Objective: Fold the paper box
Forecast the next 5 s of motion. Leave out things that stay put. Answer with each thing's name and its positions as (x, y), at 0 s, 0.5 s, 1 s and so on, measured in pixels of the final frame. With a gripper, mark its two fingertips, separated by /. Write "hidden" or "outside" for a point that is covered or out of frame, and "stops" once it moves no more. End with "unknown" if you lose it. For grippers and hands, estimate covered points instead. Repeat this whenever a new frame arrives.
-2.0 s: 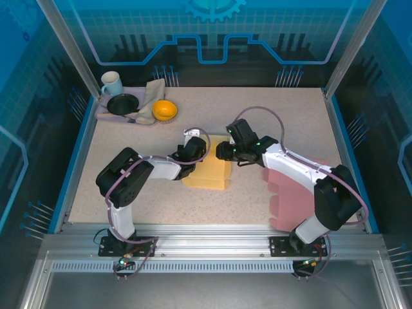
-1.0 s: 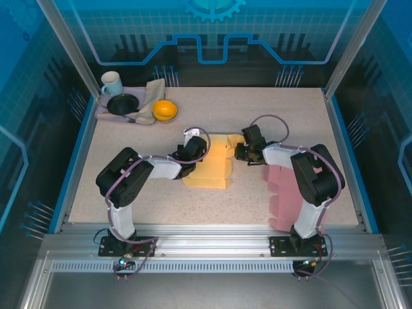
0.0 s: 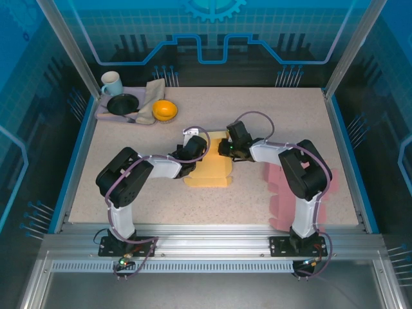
robot's right gripper: (221, 150)/(223, 150) (222, 149)/(226, 150) (238, 124)/(244, 121) (245, 137)/(247, 129) (233, 147)/(233, 139) (230, 147)/(231, 138) (224, 145)/(228, 137) (221, 140)/(228, 135) (219, 145)/(227, 141) (224, 147)/(232, 144) (229, 144)/(236, 143)

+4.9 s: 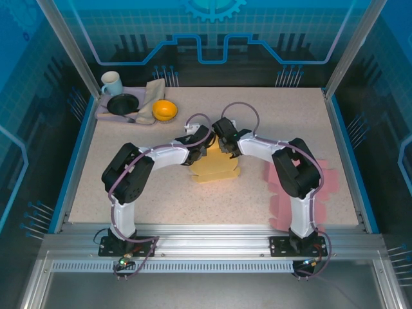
robot's left gripper: (191, 146)/(192, 146) (193, 146)/(195, 146) (195, 146)/(196, 146) (192, 146)/(193, 146) (192, 146)/(193, 146) (194, 145)/(195, 145) (193, 145)/(197, 145) (189, 149)/(201, 152) (182, 152)/(198, 155) (186, 140)/(199, 136) (194, 142)/(200, 140)
robot's right gripper: (228, 144)/(236, 143) (230, 144)/(231, 144) (232, 144)/(234, 144) (224, 149)/(232, 149) (233, 135)/(244, 136) (229, 135)/(238, 137) (228, 138)/(234, 140) stops

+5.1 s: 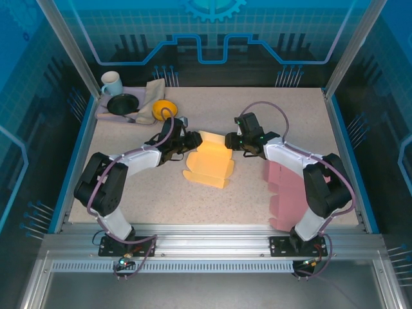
yellow paper box: (210, 159) (209, 157) (210, 156) (209, 154) (207, 140) (186, 117) (176, 141) (190, 158) (193, 158) stops
robot's left gripper: (195, 141)/(200, 139) (186, 145)/(196, 141) (177, 176)/(187, 172) (186, 172)/(190, 170) (186, 148)/(186, 148) (176, 114)/(176, 115) (182, 127)/(182, 127) (208, 145)/(207, 146) (192, 126)/(200, 140) (148, 138)/(162, 130) (157, 135)/(169, 125)
robot's right gripper: (228, 141)/(236, 142) (230, 140)/(237, 141) (231, 140)/(238, 141) (232, 140)/(239, 141) (246, 130)/(257, 133) (268, 121)/(281, 123) (278, 131)/(292, 134) (279, 137)/(294, 139) (274, 142)/(288, 144) (225, 143)/(237, 136) (211, 149)/(220, 141)

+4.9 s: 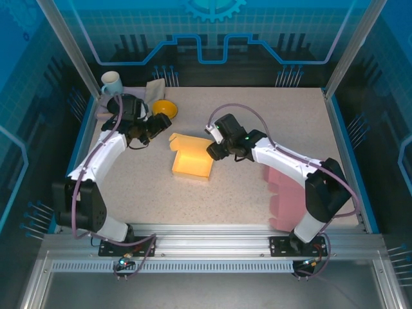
yellow paper box: (194, 157) (194, 157) (194, 157) (198, 152) (201, 155) (205, 161) (209, 166) (211, 171) (211, 174) (211, 173) (214, 175)
robot's left gripper: (155, 135)/(168, 124) (158, 134)/(170, 124) (164, 137)/(176, 127) (178, 138)/(189, 129) (181, 148)/(191, 137) (187, 159)/(197, 143) (192, 164)/(202, 148) (194, 171)/(205, 158) (188, 175)/(201, 164) (183, 183)/(197, 173) (181, 185)/(196, 176)
robot's right gripper: (212, 150)/(222, 142) (210, 149)/(219, 142) (212, 154)/(216, 151) (216, 143)/(216, 143) (222, 139)/(222, 139) (225, 146)/(225, 146) (226, 152)/(226, 152) (230, 161)/(230, 161) (227, 166)/(232, 166) (229, 170)/(240, 168) (230, 164)/(243, 161)

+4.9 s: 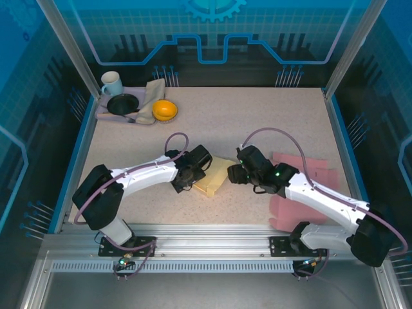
yellow paper box: (214, 175) (214, 176) (215, 170) (216, 166) stops
robot's left gripper: (181, 185)/(196, 176) (181, 186)/(196, 176) (189, 174)/(203, 166) (198, 154)/(213, 149) (189, 148)/(208, 138) (193, 161)/(213, 151) (193, 169)/(213, 161) stops
robot's right gripper: (232, 171)/(245, 168) (224, 163)/(236, 160) (228, 172)/(241, 171) (231, 166)/(243, 167) (229, 166)/(241, 167) (230, 167)/(241, 167) (230, 167)/(241, 168) (230, 167)/(242, 168) (235, 167)/(248, 167) (230, 177)/(240, 180) (225, 181)/(232, 183)

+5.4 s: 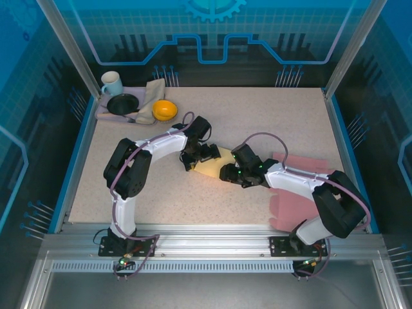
robot's left gripper: (195, 168)/(215, 160) (196, 169)/(215, 160) (195, 169)/(215, 160) (196, 168)/(215, 160) (196, 168)/(216, 160) (196, 168)/(215, 160) (196, 167)/(215, 159) (195, 165)/(214, 157) (197, 166)/(216, 157) (193, 168)/(214, 161) (201, 136)/(220, 134)
robot's right gripper: (223, 175)/(232, 177) (222, 175)/(233, 178) (223, 177)/(231, 178) (227, 176)/(233, 177) (228, 175)/(234, 175) (229, 176)/(234, 174) (230, 174)/(234, 172) (230, 170)/(234, 168) (240, 164)/(245, 163) stops

